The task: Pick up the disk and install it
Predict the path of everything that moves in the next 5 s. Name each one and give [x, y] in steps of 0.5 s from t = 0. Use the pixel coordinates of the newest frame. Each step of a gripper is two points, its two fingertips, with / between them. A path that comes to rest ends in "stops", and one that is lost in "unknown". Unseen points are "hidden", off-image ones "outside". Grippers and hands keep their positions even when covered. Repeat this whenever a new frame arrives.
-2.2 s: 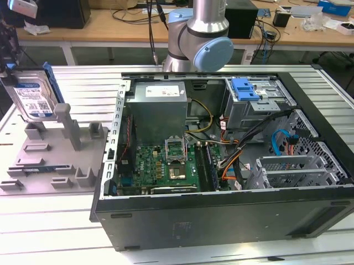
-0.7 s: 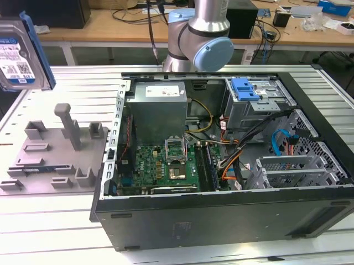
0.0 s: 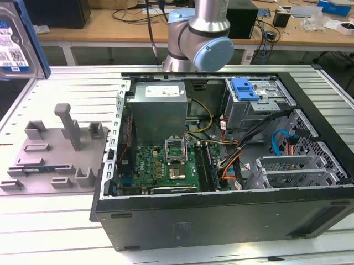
hard disk in blue caddy: [11, 41] [5, 30] [2, 24] [2, 24] [4, 25] [12, 29] [23, 33] [35, 36] [47, 40] [59, 43] [72, 47]
gripper: outside outside outside outside outside outside outside [7, 9]/outside [20, 13]/[12, 18] [35, 17]/[27, 23] [49, 20]/[41, 27]

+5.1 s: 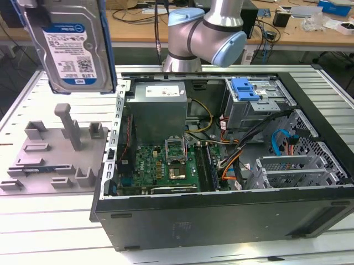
hard disk in blue caddy: [74, 47] [90, 52] [105, 56] [120, 61] [136, 65] [153, 69] [170, 73] [187, 77] [204, 81] [223, 85] [244, 90]
gripper: [51, 21]/[44, 28] [63, 24]/[57, 31] [76, 28]/[70, 35] [94, 33]/[90, 41] [115, 38]/[111, 47] [129, 42]/[126, 51] [146, 46]/[144, 56] [163, 50]/[163, 61] [179, 54]/[180, 65] [197, 58]/[200, 70] [216, 63]/[220, 75]

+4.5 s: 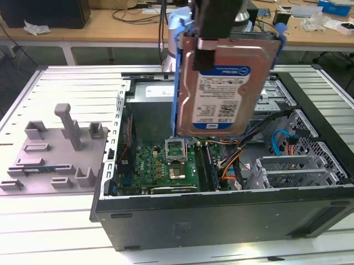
hard disk in blue caddy: [223, 85] [244, 90] [267, 95] [293, 99] [316, 100] [332, 100] [344, 100] [344, 102] stops
gripper: [197, 58]/[200, 70] [216, 63]/[220, 75] [235, 68]/[241, 81] [270, 72]/[279, 85] [291, 73]/[301, 86] [321, 73]/[334, 86] [331, 73]/[344, 86] [330, 74]/[344, 87] [329, 76]/[342, 89] stops

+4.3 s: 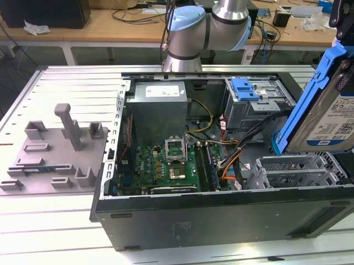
hard disk in blue caddy: [343, 104] [342, 104] [342, 103] [341, 103] [340, 103] [340, 103] [339, 102] [339, 102] [336, 105] [333, 108] [331, 110]
gripper: [329, 76]/[342, 90] [329, 77]/[342, 90] [328, 77]/[341, 91] [326, 77]/[339, 90] [325, 76]/[338, 89] [324, 74]/[336, 88] [324, 74]/[336, 88] [325, 76]/[337, 90] [323, 81]/[334, 95] [321, 84]/[332, 98] [319, 86]/[330, 100]

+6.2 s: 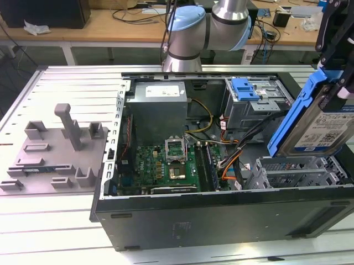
hard disk in blue caddy: [326, 115] [324, 116] [322, 117] [320, 118] [319, 119] [319, 120] [319, 121] [318, 122] stops
gripper: [314, 93]/[324, 108] [312, 97]/[322, 111] [311, 98]/[321, 112] [308, 97]/[317, 111] [307, 98]/[316, 112] [307, 100]/[316, 114] [307, 101]/[316, 115] [307, 102]/[316, 116] stops

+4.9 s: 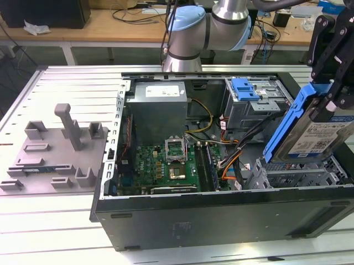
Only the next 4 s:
hard disk in blue caddy: [318, 125] [317, 125] [317, 126] [316, 127] [315, 129] [314, 130] [313, 132] [312, 134] [311, 135]
gripper: [306, 105]/[315, 119] [306, 105]/[314, 119] [305, 106]/[314, 120] [304, 107]/[313, 121] [304, 108]/[312, 122] [303, 110]/[311, 124] [302, 112]/[310, 126] [300, 113]/[309, 127] [299, 116]/[307, 129]

